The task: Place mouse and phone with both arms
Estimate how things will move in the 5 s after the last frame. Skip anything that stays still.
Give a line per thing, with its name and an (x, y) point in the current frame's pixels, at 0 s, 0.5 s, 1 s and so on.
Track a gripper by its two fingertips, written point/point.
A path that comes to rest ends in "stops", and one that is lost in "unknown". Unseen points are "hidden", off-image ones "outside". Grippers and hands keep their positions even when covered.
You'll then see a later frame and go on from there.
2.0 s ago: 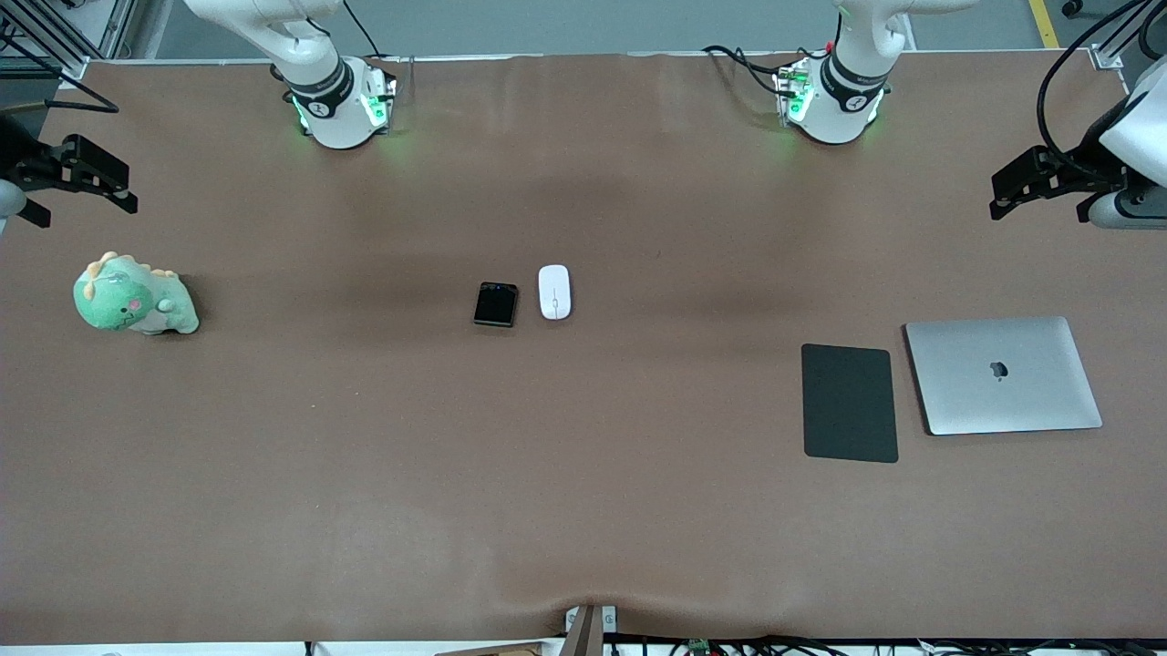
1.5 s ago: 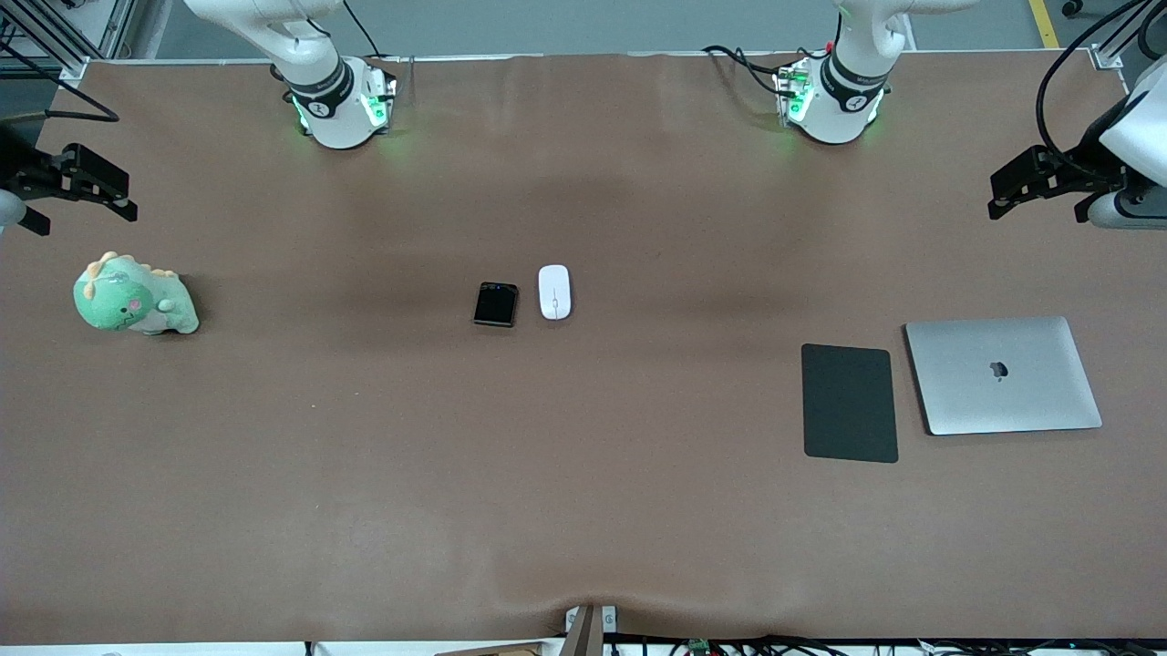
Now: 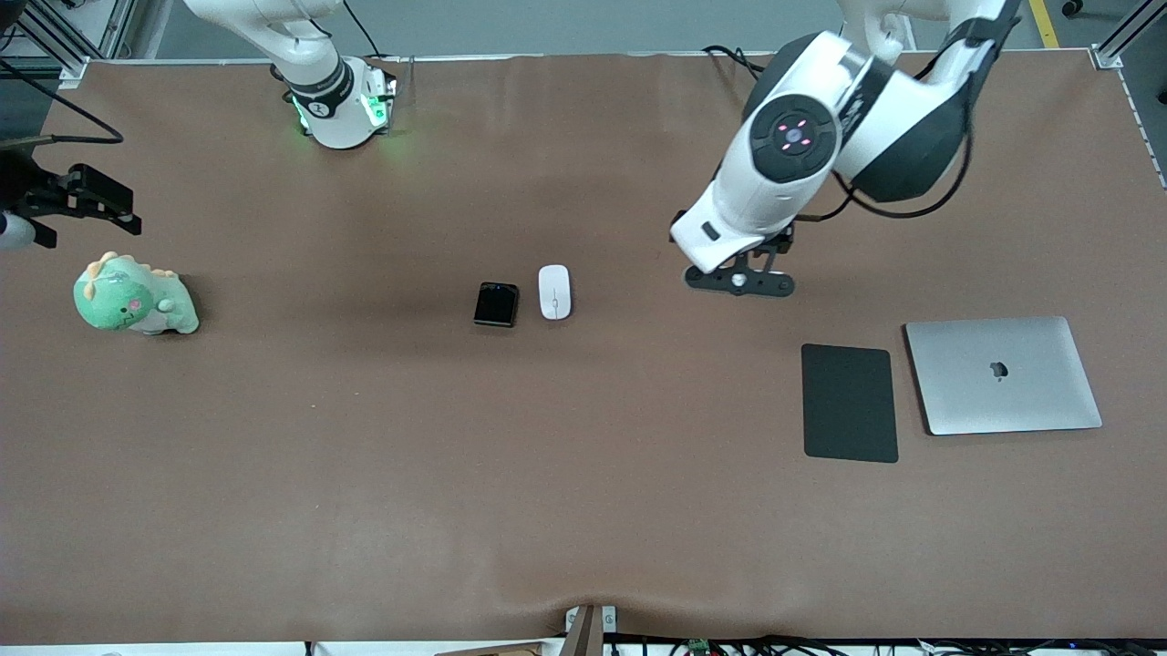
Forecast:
white computer mouse: (554, 292) (554, 292) hidden hidden hidden (554, 292) (554, 292) (575, 302) (602, 317) (692, 331) (800, 339)
robot's left gripper: (690, 245)/(751, 251) (639, 263)/(697, 265) (567, 300)/(619, 294) (553, 311)/(601, 305) (535, 304)/(581, 296) (533, 301)/(578, 294) (535, 299)/(573, 293) (535, 302)/(564, 296) (565, 317)/(598, 309) (670, 336)/(708, 324) (789, 356)/(831, 347)
robot's right gripper: (59, 241)/(137, 228) (58, 266)/(132, 257) (61, 270)/(134, 262) (87, 284)/(156, 275) (98, 273)/(165, 264) (118, 278)/(183, 268) (137, 286)/(201, 275) (152, 292)/(214, 281) (198, 297)/(257, 282) (251, 297)/(310, 282) (309, 297)/(367, 287)

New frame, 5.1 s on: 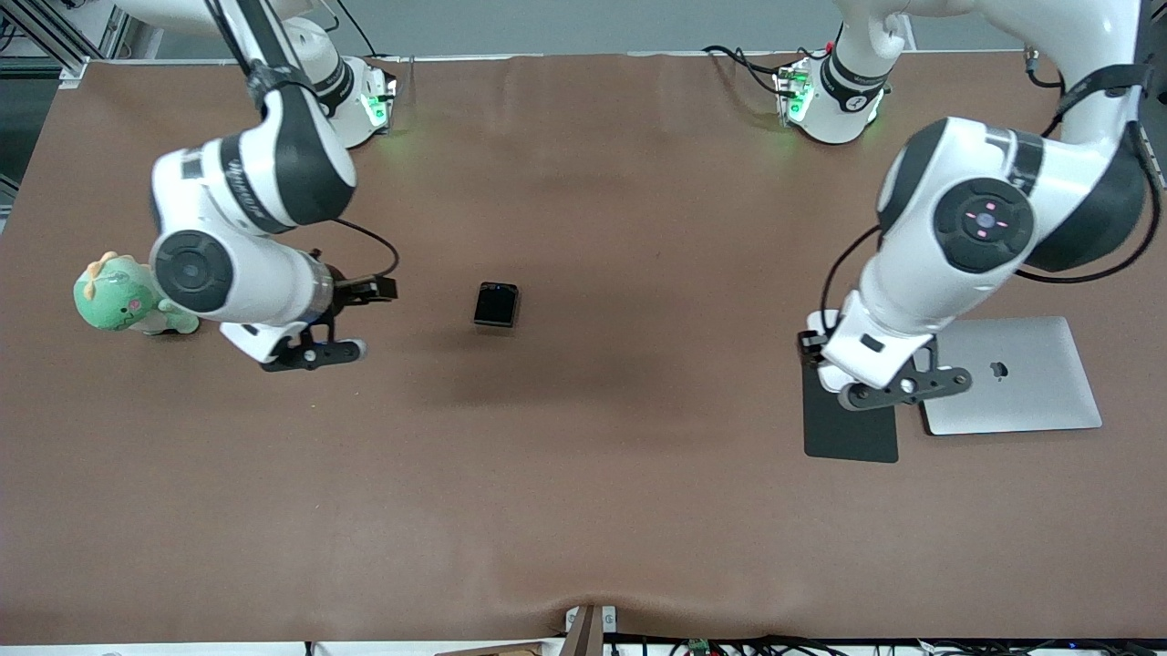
white computer mouse: (826, 341) (854, 372) (882, 403) (856, 415) (844, 417) stops
black folded phone: (496, 304) (496, 304) (496, 304) (496, 304) (496, 304) (496, 304) (496, 304) (482, 306) (436, 311) (391, 316) (340, 321)
robot's left gripper: (813, 361)/(855, 355) (884, 379)/(926, 381) (864, 414)/(902, 417) (838, 428)/(872, 431) (834, 423)/(866, 425) (827, 420)/(864, 423) (824, 422)/(873, 427) (859, 391)/(918, 397) (906, 340)/(977, 345) (948, 273)/(1025, 275) (993, 229)/(1076, 233)
robot's right gripper: (328, 301)/(386, 293) (402, 300)/(456, 297) (451, 302)/(501, 297) (458, 311)/(505, 307) (469, 307)/(515, 304) (476, 301)/(520, 301) (479, 297)/(523, 297) (481, 295)/(517, 296) (453, 298)/(489, 300) (385, 306)/(422, 307) (321, 313)/(358, 313)

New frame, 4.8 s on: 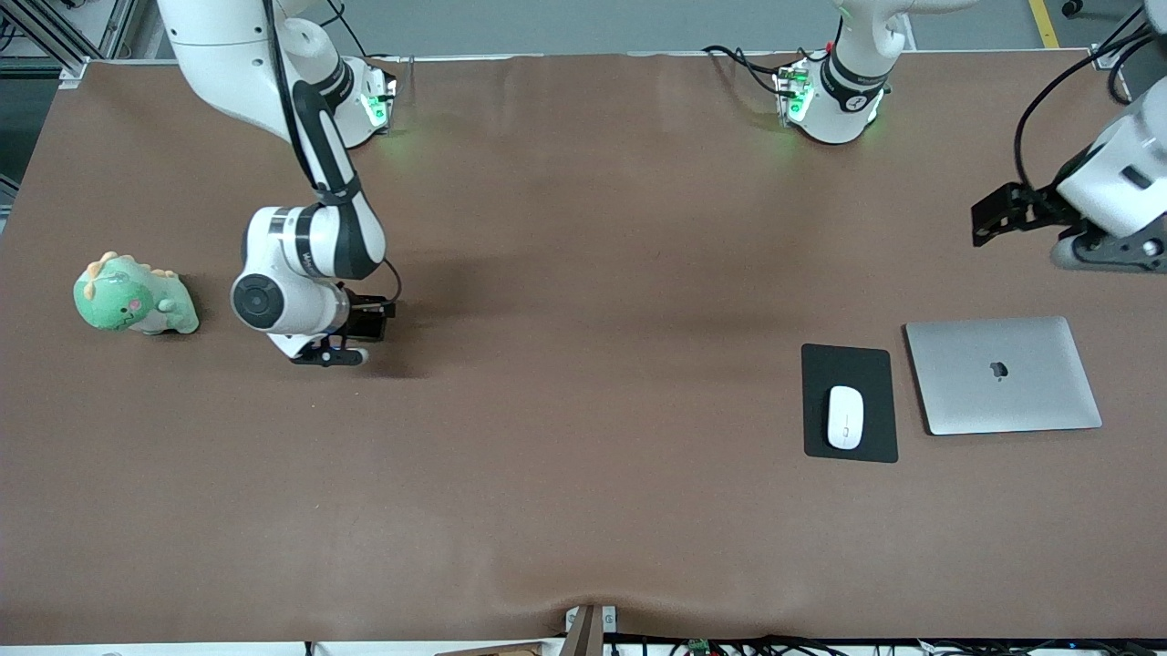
black folded phone: (367, 319) (310, 324) (277, 321) stops
robot's left gripper: (978, 240)/(1058, 244) (996, 228)/(1077, 231) stops
robot's right gripper: (350, 310)/(387, 310) (295, 316)/(331, 315) (264, 314)/(299, 314) (259, 315)/(299, 312) (252, 330)/(295, 322) (208, 345)/(254, 334) (126, 367)/(184, 352) (40, 370)/(114, 363) outside/(59, 363) outside/(49, 311) (21, 283)/(97, 276)

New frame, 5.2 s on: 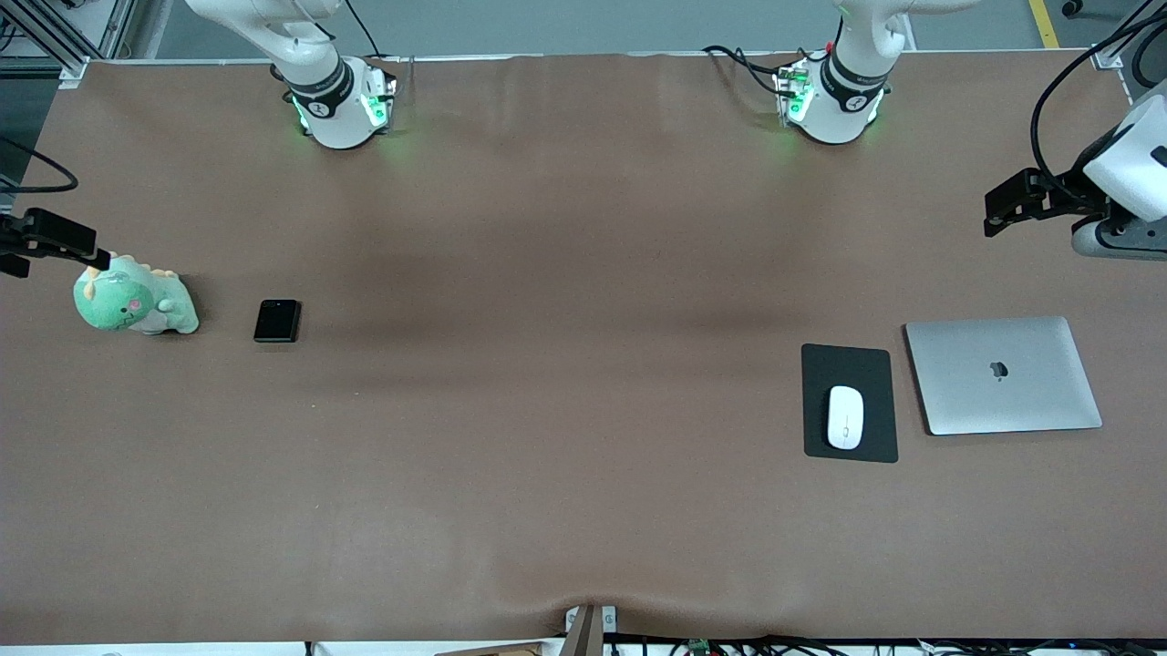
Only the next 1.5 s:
robot's right gripper: (32, 270)/(107, 263) (52, 249)/(124, 242) stops

